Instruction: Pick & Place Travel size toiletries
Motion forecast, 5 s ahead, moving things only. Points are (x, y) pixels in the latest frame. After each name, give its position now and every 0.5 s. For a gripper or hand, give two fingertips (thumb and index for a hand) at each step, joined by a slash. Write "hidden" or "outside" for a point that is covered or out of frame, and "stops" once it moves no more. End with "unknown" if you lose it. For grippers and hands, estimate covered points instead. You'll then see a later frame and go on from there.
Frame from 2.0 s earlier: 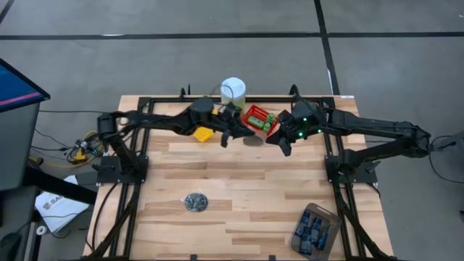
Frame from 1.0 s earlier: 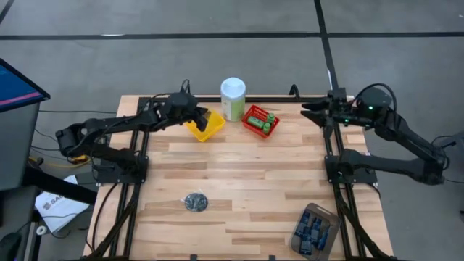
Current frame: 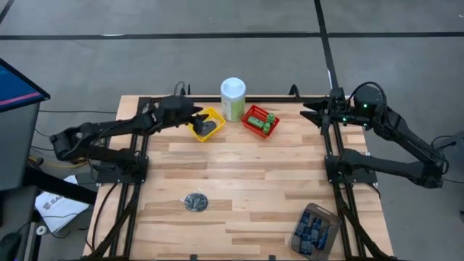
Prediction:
round dark plastic-wrapped toiletry: (196, 202) (196, 202) (196, 202) (196, 202) (196, 202) (197, 202) (198, 200) (204, 182) (211, 133) (210, 117) (213, 117)
robot's left gripper: (204, 110)/(209, 116) (201, 162)/(202, 171) (186, 188)/(190, 194) (181, 195)/(184, 205) (183, 192)/(186, 203) (186, 195)/(188, 205) (187, 199)/(187, 200) (196, 182)/(196, 182) (204, 137)/(204, 137) (202, 121)/(202, 121) (206, 123)/(206, 123)
robot's right gripper: (300, 112)/(303, 105) (300, 112)/(303, 105) (300, 112)/(303, 105) (300, 114)/(303, 108) (300, 114)/(303, 108) (300, 114)/(303, 107) (300, 114)/(303, 107) (300, 114)/(303, 107) (317, 112)/(318, 107) (317, 126)/(317, 126) (296, 138)/(296, 138)

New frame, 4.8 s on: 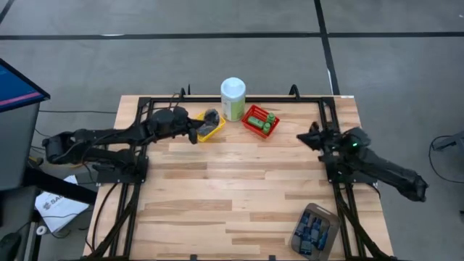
robot's left gripper: (204, 122)/(204, 122) (207, 121)/(207, 121) (205, 119)/(206, 119) (201, 117)/(203, 118) (189, 110)/(193, 111) (178, 125)/(178, 125) (175, 137)/(175, 137) (181, 150)/(181, 150) (181, 158)/(181, 158) stops
robot's right gripper: (297, 134)/(297, 134) (293, 147)/(293, 147) (290, 143)/(290, 143) stops

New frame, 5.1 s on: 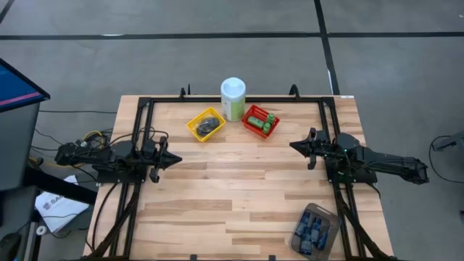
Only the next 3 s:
human hand: outside outside outside (1, 254)/(14, 245) (1, 249)/(16, 244) (1, 245)/(18, 243) (1, 243)/(19, 242)

